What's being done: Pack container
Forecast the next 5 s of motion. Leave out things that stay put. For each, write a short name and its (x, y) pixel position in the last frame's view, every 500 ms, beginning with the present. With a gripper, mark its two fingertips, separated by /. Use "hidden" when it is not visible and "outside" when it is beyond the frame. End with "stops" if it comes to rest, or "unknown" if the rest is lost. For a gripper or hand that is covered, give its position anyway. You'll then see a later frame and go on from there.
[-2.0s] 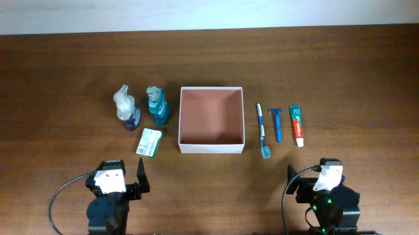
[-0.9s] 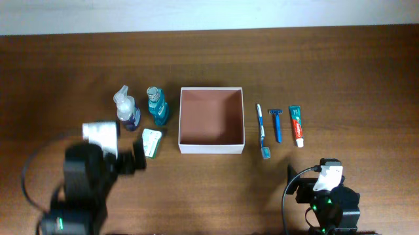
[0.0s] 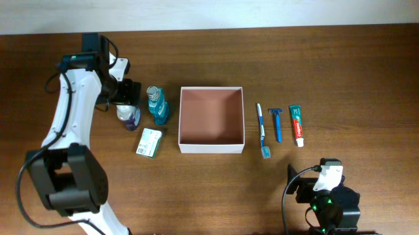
clear pump bottle with purple liquid: (127, 110) (128, 110) (160, 103) (193, 95) (223, 107) (228, 102) stops
teal mouthwash bottle: (158, 106) (158, 106) (158, 106) (158, 106) (158, 106) (158, 106) (158, 106) (158, 106) (158, 106) (158, 109) (172, 92)
robot's left gripper: (111, 101)/(140, 102) (123, 105)/(135, 105) (111, 92)/(125, 92) (178, 81)/(194, 85) (222, 102)/(234, 106) (219, 93)/(243, 101) (194, 90)/(227, 105) (133, 76)/(167, 78) (151, 101)/(174, 104) (155, 103)/(166, 104) (156, 83)/(169, 86)

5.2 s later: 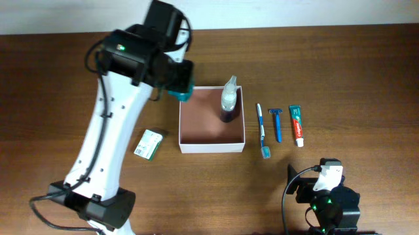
teal mouthwash bottle: (179, 84) (203, 93) (207, 100) stops
green and white soap box: (149, 145) (149, 145) (149, 145) (149, 145) (149, 145) (149, 145) (147, 138) (144, 130) (163, 106) (186, 100) (190, 109)
robot's left gripper: (173, 78)/(186, 81) (201, 89)/(212, 92) (200, 90)/(221, 94) (175, 90)/(208, 94) (144, 109)/(177, 113) (138, 139)/(166, 143) (148, 144)/(157, 146) (140, 126)/(154, 127) (176, 91)/(190, 93) (181, 95)/(195, 97) (183, 98)/(199, 99)

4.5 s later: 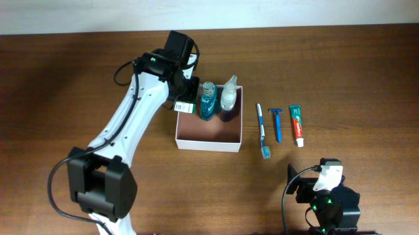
green and white soap box: (186, 100) (190, 109) (191, 114) stops
blue and white toothbrush: (263, 132) (263, 132) (263, 132) (263, 132) (263, 132) (263, 132) (263, 132) (263, 132) (263, 132) (263, 132) (268, 123)
robot's left gripper: (181, 95)/(195, 97) (183, 98)/(199, 99) (180, 102)/(199, 104) (163, 92)/(188, 94) (127, 110)/(165, 111) stops
robot's right gripper: (290, 166)/(321, 166) (290, 166)/(321, 166) (290, 166)/(321, 166) (290, 166)/(321, 166) (290, 166)/(321, 166) (283, 166)/(311, 166) (286, 142)/(316, 142) (275, 108)/(303, 111) (251, 125)/(275, 126) (256, 128)/(268, 128) (267, 130)/(267, 130)

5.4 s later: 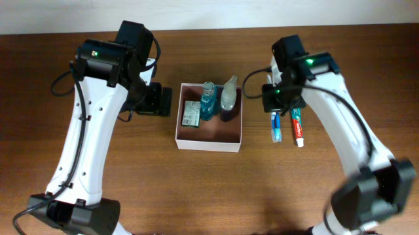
blue and white toothbrush: (274, 113) (231, 122) (209, 127) (209, 136) stops
blue disposable razor: (277, 124) hidden hidden hidden (277, 124) (277, 124) (277, 124) (277, 125) (275, 130) (241, 125) (221, 135)
robot's left gripper: (128, 110)/(166, 111) (128, 110)/(166, 111) (128, 110)/(166, 111) (128, 110)/(166, 111) (101, 111)/(140, 106) (40, 131)/(76, 111) stops
robot's right gripper: (272, 108)/(272, 108) (221, 131)/(221, 131) (205, 120)/(205, 120) (205, 135)/(210, 116) (266, 106)/(291, 100) (287, 103)/(308, 106) (270, 117)/(286, 119) (273, 124)/(279, 125) (280, 130)/(280, 130) (227, 127)/(227, 127) (206, 127)/(206, 121)

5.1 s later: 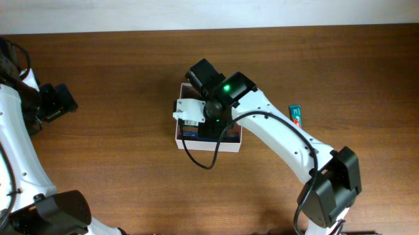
red and green toothpaste tube: (297, 125) (297, 125) (298, 127) (299, 128) (257, 130) (210, 134) (209, 138) stops
robot's right gripper: (205, 138)/(206, 110) (250, 88)/(281, 71) (290, 116)/(309, 120) (296, 132)/(296, 132) (254, 119)/(254, 118) (210, 128)/(210, 128) (209, 127)/(224, 93) (219, 136)/(240, 100) (288, 126)/(326, 94) (275, 186)/(304, 161) (269, 186)/(296, 167)

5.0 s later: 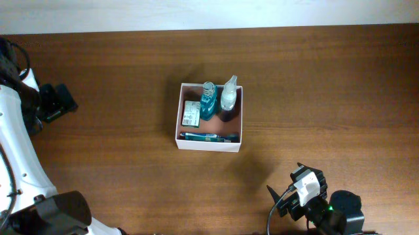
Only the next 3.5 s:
robot's left gripper: (39, 132)/(75, 111) (39, 132)/(75, 111) (45, 126)/(83, 107) (43, 113)/(87, 97) (89, 164)/(124, 154) (99, 167)/(133, 161) (112, 166)/(146, 165) (112, 166)/(146, 165)

